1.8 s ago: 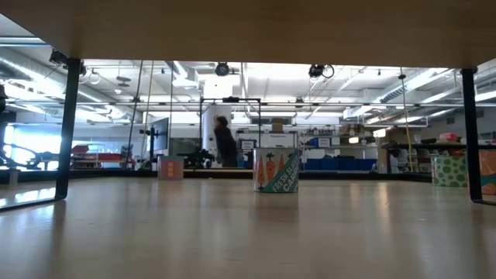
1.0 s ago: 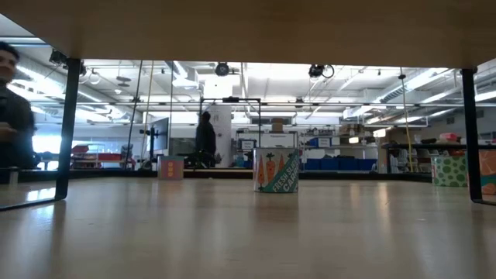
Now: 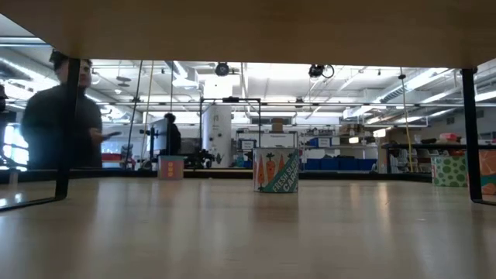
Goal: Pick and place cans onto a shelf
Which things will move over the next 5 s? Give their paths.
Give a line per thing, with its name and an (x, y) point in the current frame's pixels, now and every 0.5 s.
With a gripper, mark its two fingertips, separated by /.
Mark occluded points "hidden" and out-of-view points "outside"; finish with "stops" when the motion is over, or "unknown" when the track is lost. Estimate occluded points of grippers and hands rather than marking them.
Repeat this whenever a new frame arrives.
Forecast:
orange fruit can: (489, 172) (489, 172) (489, 172) (489, 172) (477, 167) hidden hidden hidden hidden hidden hidden
right gripper: outside outside (453, 156)/(468, 153) (467, 165)/(482, 163) (465, 165)/(483, 167) outside outside outside outside outside outside

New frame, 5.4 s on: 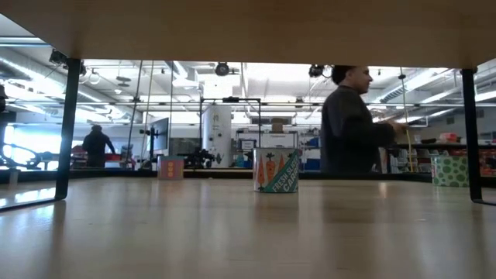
green dotted peas can: (450, 171) (450, 171) (450, 171) (450, 171) (449, 171) (440, 165) (431, 156) hidden hidden hidden hidden
right gripper: outside outside outside outside (425, 169)/(459, 166) (423, 159)/(454, 160) (419, 146)/(444, 148) outside outside outside outside

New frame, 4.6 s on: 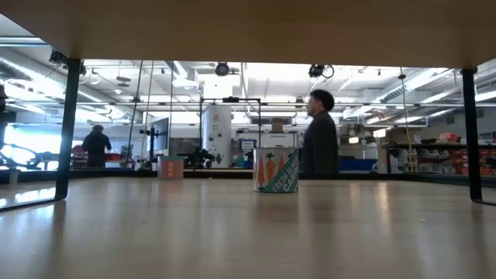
left gripper: outside outside outside outside outside outside outside outside (172, 109)/(187, 102) (170, 136)/(190, 132) (165, 160)/(188, 157)

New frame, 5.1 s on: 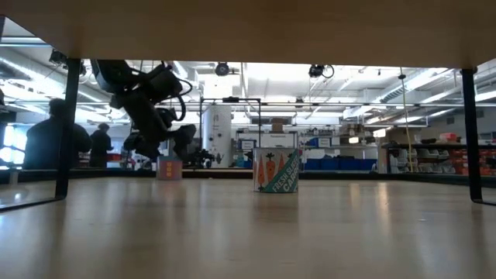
pink and blue can: (169, 168) (173, 160) (208, 80) hidden hidden hidden hidden hidden hidden hidden hidden
left gripper: (164, 164)/(187, 162) (165, 160)/(189, 159) (200, 83)/(221, 82) outside outside outside outside outside outside outside outside

